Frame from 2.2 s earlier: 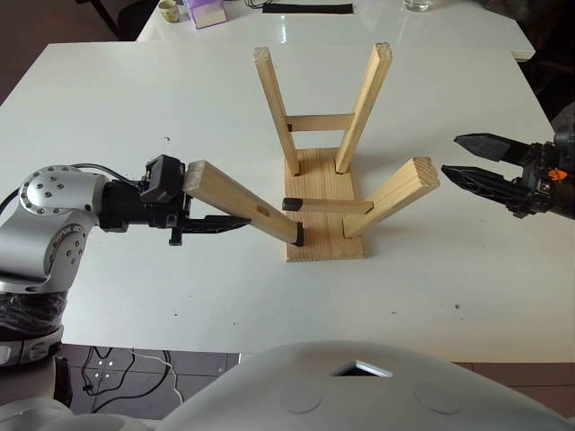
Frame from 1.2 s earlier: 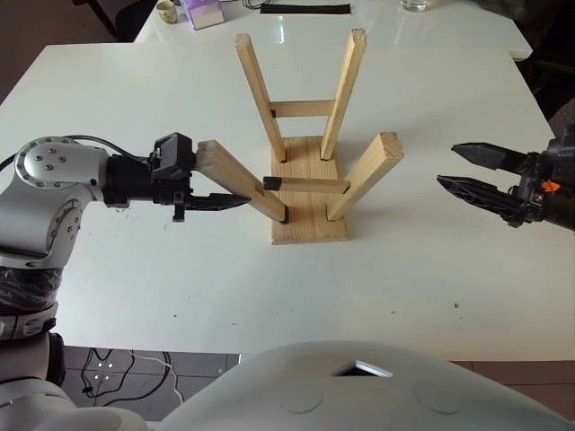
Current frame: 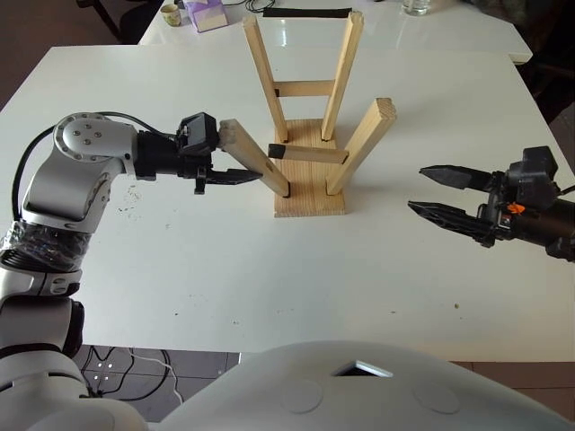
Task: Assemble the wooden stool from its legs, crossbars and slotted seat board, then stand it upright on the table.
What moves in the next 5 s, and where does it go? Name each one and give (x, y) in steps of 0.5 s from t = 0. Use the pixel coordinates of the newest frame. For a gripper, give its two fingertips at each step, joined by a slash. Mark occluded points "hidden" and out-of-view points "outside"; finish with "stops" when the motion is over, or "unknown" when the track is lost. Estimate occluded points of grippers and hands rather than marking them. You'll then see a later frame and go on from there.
wooden stool: (308, 136) (304, 145) (302, 154) (302, 147) (304, 139) (307, 136) (310, 135) (313, 136) (314, 137) (309, 136) (303, 134)
wooden stool leg: (255, 159) (248, 170) (242, 177) (246, 166) (252, 152) (260, 149) (264, 148) (269, 149) (272, 151) (266, 156) (263, 154)
left gripper: (263, 175)/(257, 149) (256, 187)/(249, 159) (251, 193)/(243, 165) (253, 181)/(247, 155) (259, 166)/(254, 142) (267, 163)/(262, 141) (271, 163)/(267, 140) (276, 165)/(271, 142) (279, 168)/(273, 145) (273, 173)/(267, 149) (272, 171)/(265, 147)
right gripper: (408, 203)/(419, 171) (404, 198)/(417, 164) (386, 197)/(401, 158) (363, 125)/(384, 84) (343, 99)/(363, 66) (324, 93)/(342, 66) (291, 15)/(313, 10) (287, 89)/(292, 61) (283, 148)/(275, 102) outside (361, 113)/(377, 92)

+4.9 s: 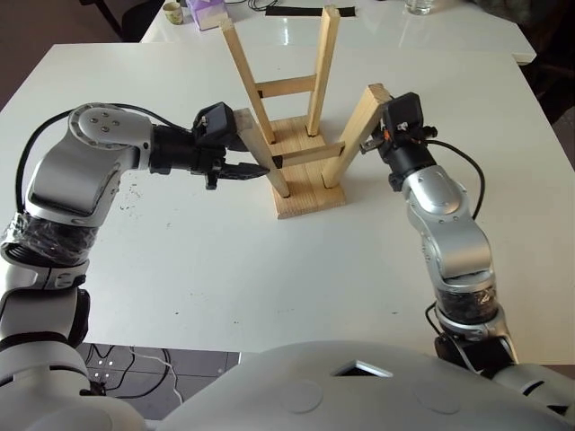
wooden stool: (302, 134) (306, 136) (310, 139) (305, 153) (277, 180) (278, 171) (278, 171) (292, 174) (309, 178) (308, 182) (308, 188)
wooden stool leg: (261, 154) (267, 157) (273, 160) (286, 187) (312, 211) (323, 201) (324, 201) (348, 199) (382, 196) (382, 201) (379, 200)
left gripper: (270, 171)/(264, 146) (276, 174)/(269, 149) (282, 178)/(275, 152) (302, 208)/(293, 176) (345, 233)/(336, 196) (256, 0)/(238, 0) outside (213, 208)/(199, 187) (244, 233)/(230, 211) (244, 237)/(229, 215) (239, 244)/(229, 220)
right gripper: (358, 113)/(375, 92) (371, 112)/(388, 92) (383, 112)/(402, 92) (393, 107)/(411, 85) (394, 154)/(406, 145) (400, 173)/(412, 163) (400, 199)/(411, 189) (373, 227)/(384, 213) (369, 238)/(379, 224) (389, 236)/(399, 222) (379, 241)/(387, 226)

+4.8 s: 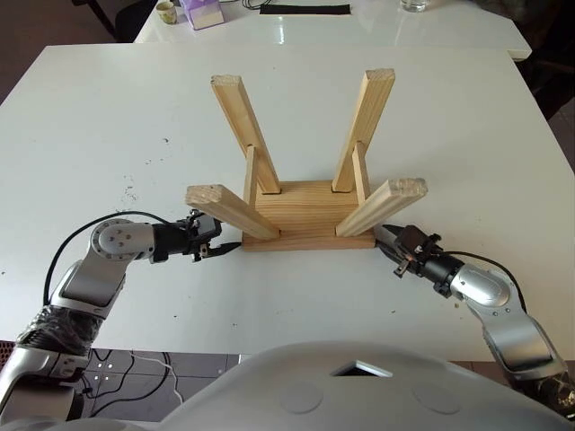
wooden stool: (307, 185) (310, 193) (313, 201) (315, 207) (315, 213) (315, 219) (315, 222) (314, 222) (314, 212) (326, 182) (335, 157)
wooden stool leg: (381, 207) (376, 189) (371, 171) (371, 168) (375, 175) (379, 182) (379, 186) (377, 183) (377, 162) (383, 124) hidden
left gripper: (243, 243)/(230, 220) (234, 246)/(226, 220) (225, 249)/(223, 220) (229, 254)/(227, 223) (240, 261)/(236, 228) (251, 268)/(246, 232) (254, 274)/(249, 244) (251, 279)/(246, 257) (246, 277)/(242, 258) (240, 254)/(236, 235) (216, 233)/(212, 227)
right gripper: (374, 239)/(382, 224) (388, 244)/(395, 227) (402, 249)/(409, 230) (402, 259)/(408, 238) (392, 272)/(396, 249) (381, 286)/(385, 260) (375, 292)/(379, 266) (372, 292)/(377, 268) (380, 287)/(386, 268) (414, 253)/(420, 238) (476, 238)/(477, 223)

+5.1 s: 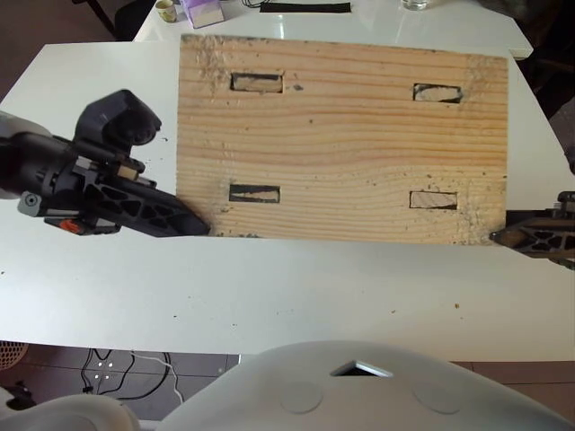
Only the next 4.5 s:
wooden stool: (337, 153) (322, 178) (315, 154) (311, 171) (311, 171) (317, 172) (323, 172) stops
left gripper: (210, 229)/(207, 226) (227, 247)/(230, 256) (231, 162)/(236, 188) (195, 189)/(191, 191) (212, 189)/(206, 168) (220, 180)/(211, 167) (228, 172)/(216, 165) (229, 166)/(215, 160) (229, 160)/(214, 154) (229, 156)/(213, 151)
right gripper: (490, 236)/(490, 222) (449, 220)/(456, 210) (461, 186)/(454, 184) (470, 229)/(464, 221) (440, 185)/(466, 188) (422, 175)/(443, 174) (403, 164)/(420, 160) (403, 160)/(420, 156) (402, 156)/(420, 152) (402, 154)/(420, 150)

